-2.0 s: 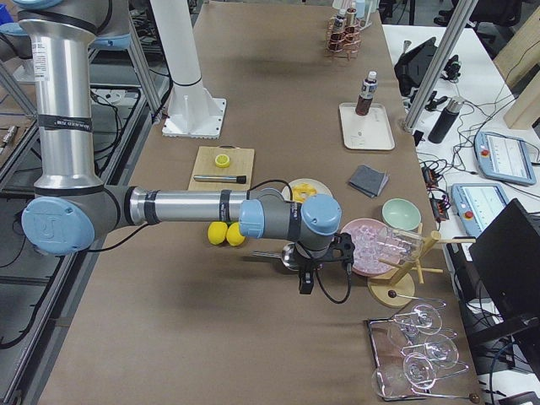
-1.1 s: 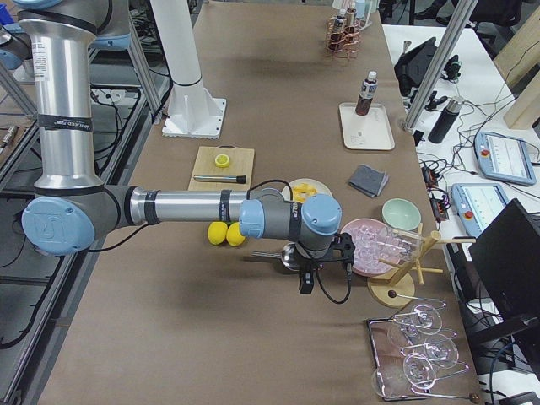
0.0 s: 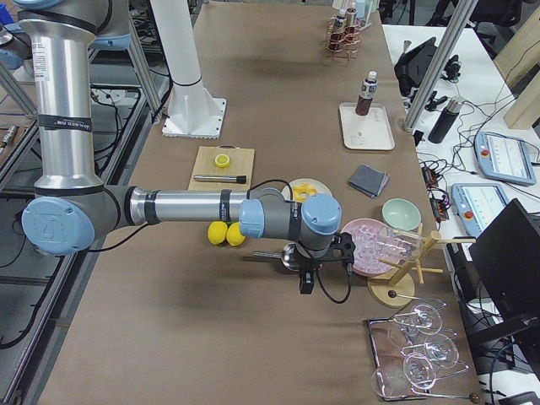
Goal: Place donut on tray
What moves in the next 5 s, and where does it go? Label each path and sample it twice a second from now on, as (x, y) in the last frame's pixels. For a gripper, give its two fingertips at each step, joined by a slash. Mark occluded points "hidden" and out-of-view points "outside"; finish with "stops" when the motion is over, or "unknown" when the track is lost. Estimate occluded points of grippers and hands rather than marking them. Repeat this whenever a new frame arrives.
white plate: (307, 201) (307, 201) (307, 201) (307, 201) (307, 201) (307, 201) (307, 201) (307, 201) (307, 201) (307, 201) (311, 187)
black robot gripper: (305, 294)/(305, 278) (305, 294)/(305, 278) (306, 290)/(306, 274) (308, 284)/(308, 268) (310, 255)/(310, 240) (312, 226)/(311, 212) (312, 229)/(311, 215) (310, 231)/(310, 217) (308, 233)/(309, 219) (306, 235)/(307, 221) (311, 219)/(312, 205)

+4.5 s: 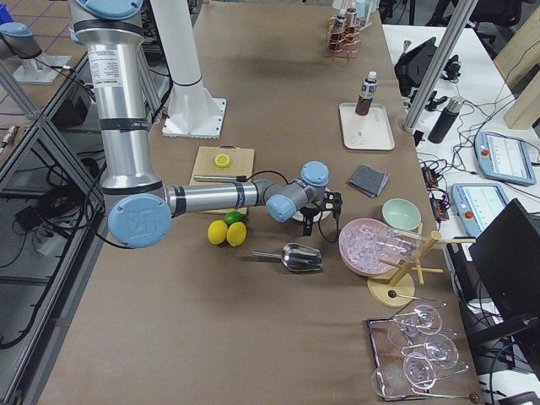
white plate: (307, 201) (311, 187) (316, 172) (321, 158) (338, 146) (356, 133) (366, 126) stops
black robot gripper: (306, 235)/(307, 221) (311, 218)/(312, 205) (316, 201)/(316, 189) (321, 184)/(322, 173) (337, 165)/(338, 156) (352, 147)/(354, 138) (361, 137)/(362, 129) (360, 139)/(361, 130) (359, 142)/(359, 132) (353, 159)/(353, 149) (348, 176)/(348, 165)

